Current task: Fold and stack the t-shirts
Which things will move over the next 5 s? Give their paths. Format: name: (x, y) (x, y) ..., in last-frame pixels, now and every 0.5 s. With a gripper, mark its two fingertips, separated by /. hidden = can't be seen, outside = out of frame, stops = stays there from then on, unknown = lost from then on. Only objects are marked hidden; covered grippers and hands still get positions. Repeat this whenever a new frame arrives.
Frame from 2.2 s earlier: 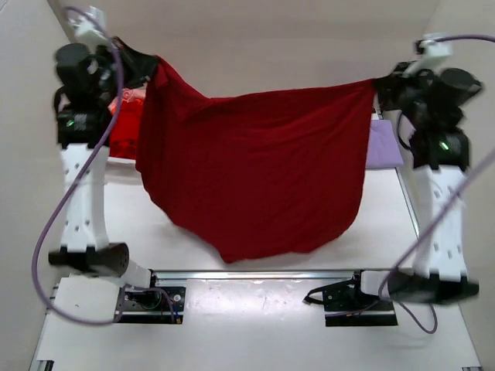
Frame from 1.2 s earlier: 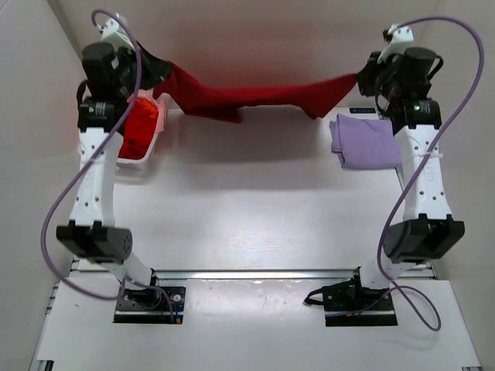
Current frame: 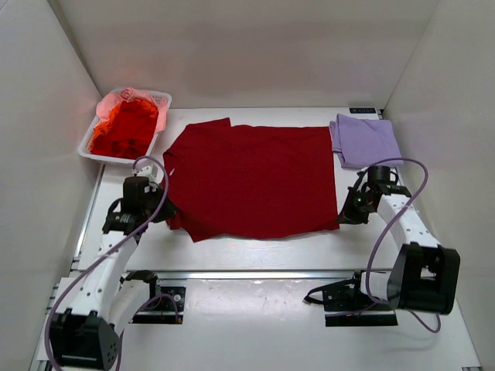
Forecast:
dark red t-shirt: (250, 180) (249, 169) (249, 166) (249, 166) (249, 170) (250, 193) (251, 202) stops
robot's left gripper: (177, 208)/(177, 208) (177, 169)/(177, 169) (174, 170)/(184, 166) (186, 196)/(190, 194) (190, 206)/(190, 206) (185, 236)/(185, 236) (183, 194)/(189, 193) (212, 146)/(219, 146) (217, 147)/(233, 150) (219, 145)/(232, 148) (225, 150)/(225, 150)
robot's right gripper: (337, 220)/(339, 221) (337, 190)/(338, 190) (330, 180)/(346, 185) (310, 183)/(318, 185) (304, 198)/(310, 200) (311, 224)/(317, 226) (323, 212)/(332, 215) (312, 198)/(321, 201) (313, 194)/(322, 196) stops

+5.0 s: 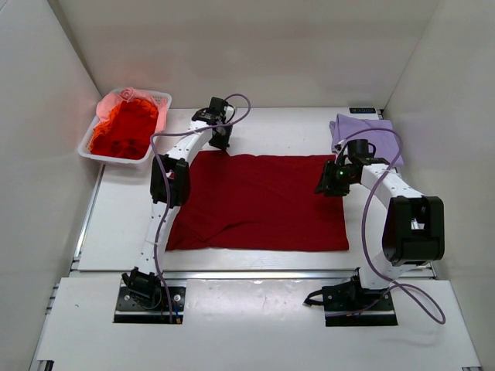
dark red t-shirt: (251, 202) (250, 200) (248, 197) (248, 198) (249, 201) (251, 209) (251, 214) (250, 216) (250, 216) (250, 216) (253, 209)
robot's left gripper: (225, 150)/(225, 150) (208, 136)/(208, 136) (206, 118)/(206, 118) (200, 119)/(200, 119) (188, 141)/(188, 141) (182, 165)/(182, 165) (176, 179)/(176, 179) (171, 191)/(171, 191) (169, 195)/(169, 195) (175, 199)/(183, 197) (203, 204)/(205, 203)
robot's right gripper: (316, 192)/(325, 194) (328, 164)/(338, 167) (326, 151)/(336, 154) (328, 157)/(330, 157) (331, 160)/(332, 161) (336, 168)/(337, 168) (333, 183)/(335, 183) (338, 198)/(339, 198) (337, 201)/(341, 201) (335, 195)/(339, 195) (320, 200)/(322, 200)

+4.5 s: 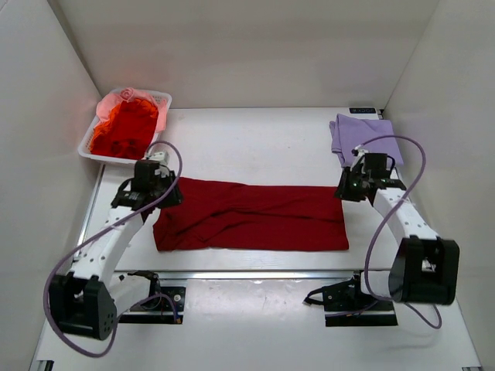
dark red t-shirt: (250, 216) (253, 209) (254, 198) (245, 197) (244, 198) (245, 199) (245, 199) (245, 199) (244, 191) (243, 176) (243, 169)
robot's left gripper: (175, 199)/(183, 197) (203, 204)/(205, 203) (231, 152)/(232, 152) (239, 147)/(241, 147) (236, 135)/(245, 132) (218, 182)/(232, 182) (205, 257)/(219, 255) (214, 269)/(220, 268) (220, 251)/(220, 251) (215, 198)/(215, 198) (204, 176)/(212, 170)
robot's right gripper: (334, 195)/(339, 195) (320, 200)/(322, 200) (298, 220)/(299, 221) (254, 244)/(255, 244) (263, 249)/(269, 250) (280, 227)/(299, 232) (279, 259)/(296, 264) (280, 276)/(288, 277) (270, 257)/(271, 257) (271, 199)/(272, 199) (269, 168)/(286, 171)

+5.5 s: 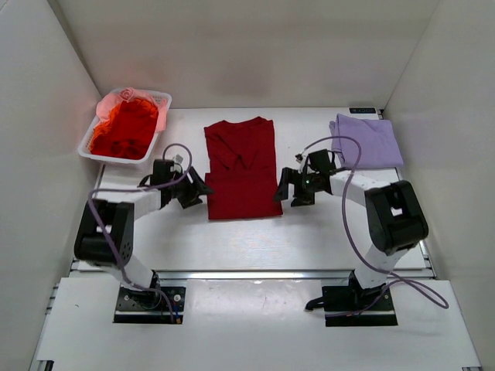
dark red t-shirt: (243, 169) (243, 170) (245, 197) (248, 195) (247, 181) (243, 173) (227, 170) (291, 154) (354, 134) (364, 137) (366, 139)
robot's left gripper: (202, 200)/(214, 192) (218, 215)/(221, 214) (212, 243)/(212, 243) (210, 241)/(210, 241) (215, 144)/(224, 137) (209, 182)/(218, 173) (194, 176)/(203, 168) (199, 184)/(208, 175) (201, 188)/(210, 180) (199, 191)/(212, 181) (199, 194)/(214, 185)
robot's right gripper: (273, 200)/(291, 204) (273, 213)/(275, 214) (277, 249)/(278, 249) (278, 245)/(279, 245) (283, 146)/(298, 154) (265, 171)/(283, 180) (247, 171)/(249, 171) (313, 145)/(315, 144) (378, 119)/(381, 119) (392, 133)/(396, 133) (385, 123)/(414, 118)

